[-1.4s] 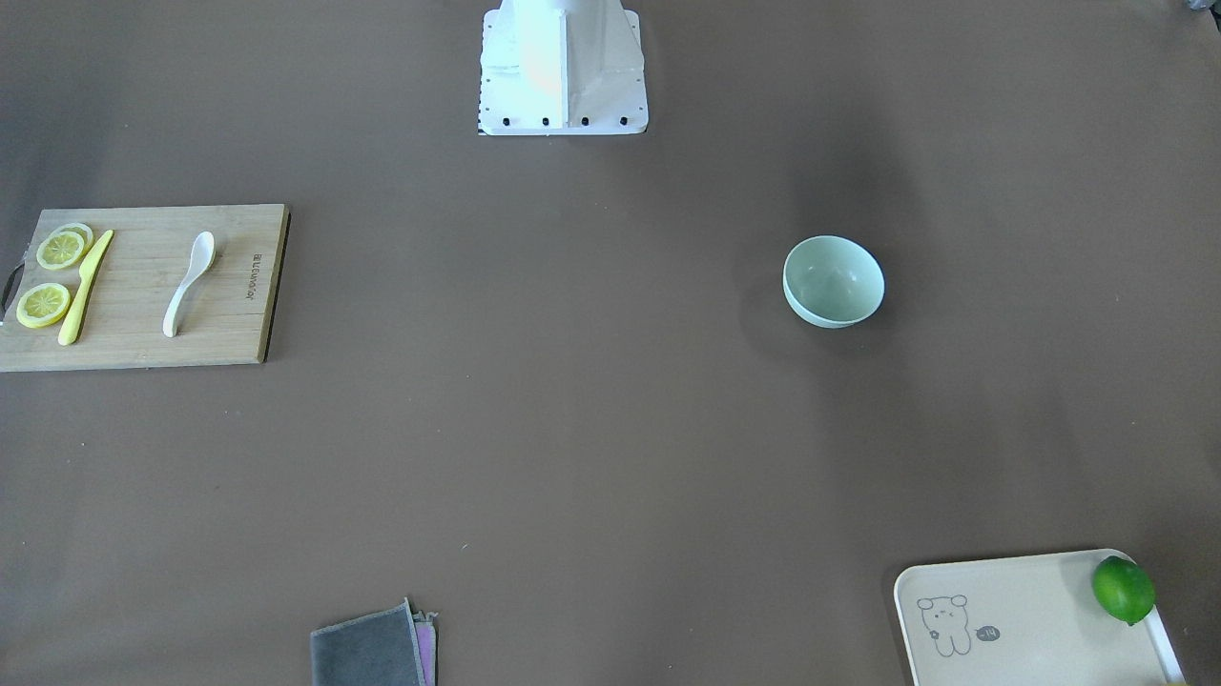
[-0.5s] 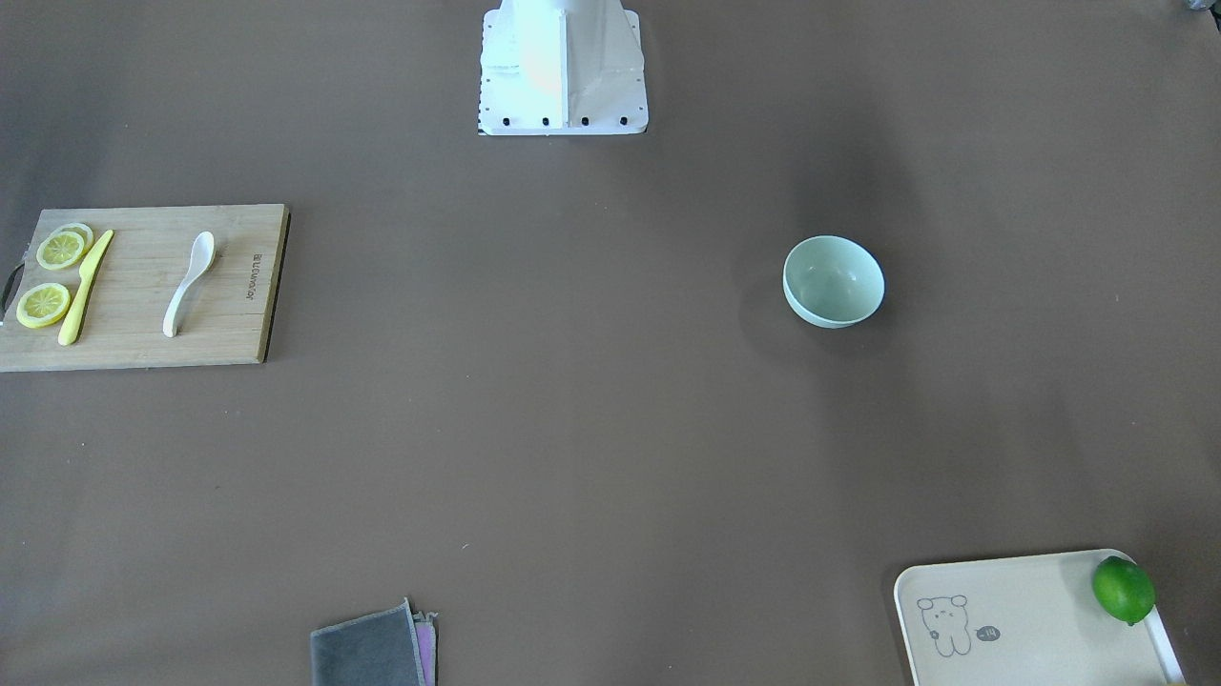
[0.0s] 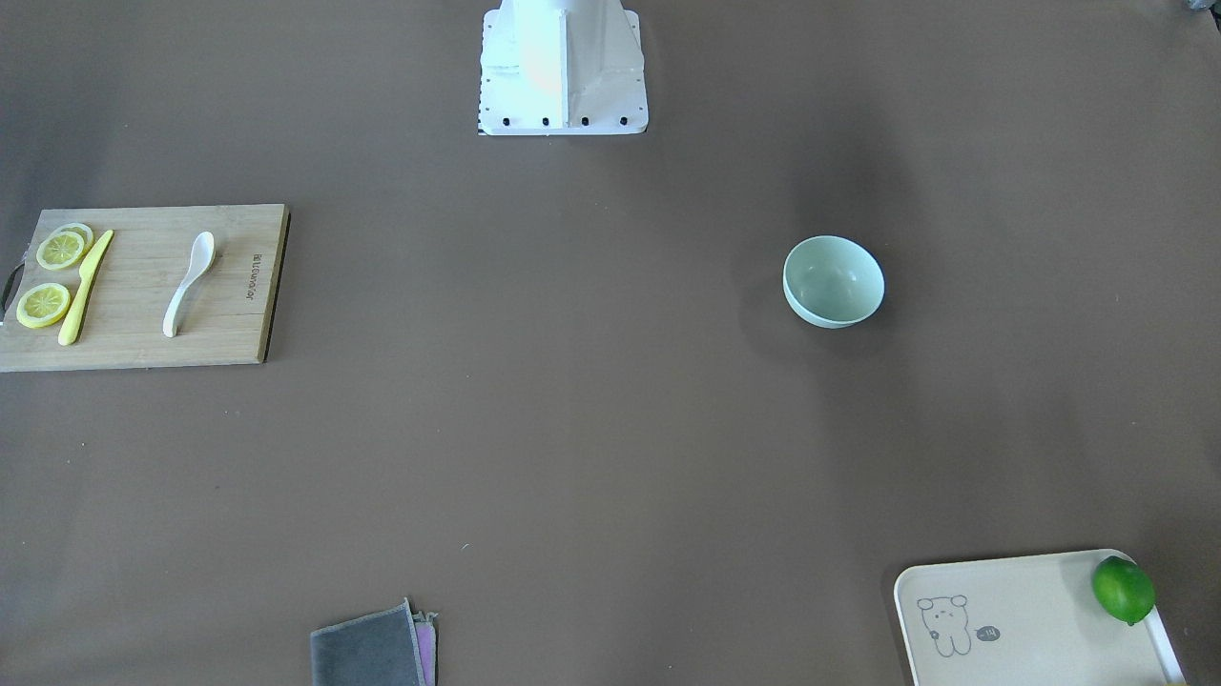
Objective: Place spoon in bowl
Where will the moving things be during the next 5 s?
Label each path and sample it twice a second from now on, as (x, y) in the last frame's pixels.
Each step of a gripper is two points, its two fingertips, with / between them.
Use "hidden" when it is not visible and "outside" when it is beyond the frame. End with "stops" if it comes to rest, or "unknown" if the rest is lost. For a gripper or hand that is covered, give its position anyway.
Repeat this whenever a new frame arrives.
light green bowl: (834, 282) (834, 282) (834, 282) (834, 282) (834, 282) (834, 282) (834, 282) (834, 282) (825, 281) (811, 278) (790, 276)
robot's left gripper: outside outside outside outside outside outside (1142, 260)/(1077, 245) (989, 283)/(931, 270) (908, 292)/(855, 280) (878, 290)/(851, 284) (831, 290)/(829, 289)
robot's right gripper: outside outside outside outside outside outside outside (5, 257)/outside (68, 252)/(4, 281) (78, 252)/(15, 281) (108, 257)/(45, 276)

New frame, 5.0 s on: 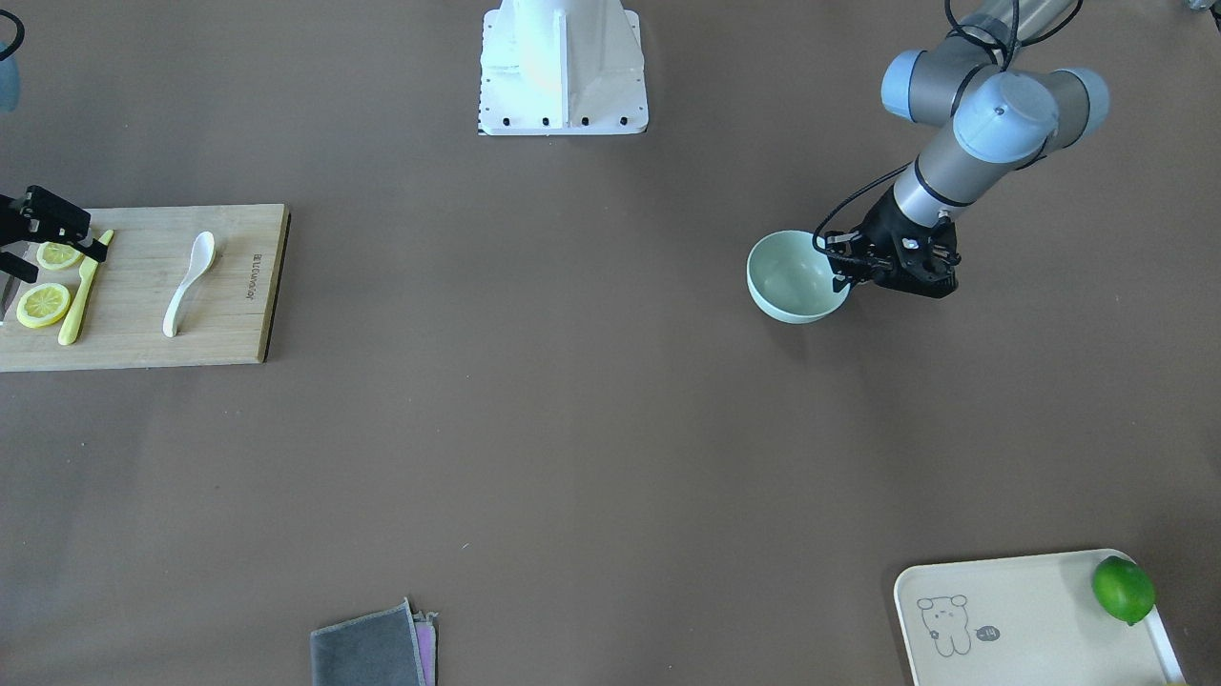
light green bowl: (797, 276) (715, 268) (632, 260) (550, 252) stops
white spoon: (189, 280) (189, 280) (189, 280) (189, 280) (199, 280) (278, 276) (367, 272) (447, 273) (521, 276) (542, 275) (545, 273)
robot's left gripper: (840, 290)/(837, 289) (709, 267)/(706, 267) (620, 254)/(617, 254) (598, 256)/(595, 256) (599, 249)/(580, 250) (640, 229)/(576, 227) (760, 225)/(694, 217) (897, 256)/(827, 241) (932, 263)/(860, 247) (963, 271)/(890, 255) (1144, 266)/(1065, 246)
robot's right gripper: (103, 257)/(39, 277) (164, 265)/(107, 271) (199, 273)/(152, 272) (218, 297)/(177, 294) (209, 302)/(196, 301) (218, 295)/(213, 294) (332, 297)/(327, 297) (512, 264)/(506, 264) (541, 274)/(530, 274) (485, 288)/(431, 283) (199, 288)/(128, 290)

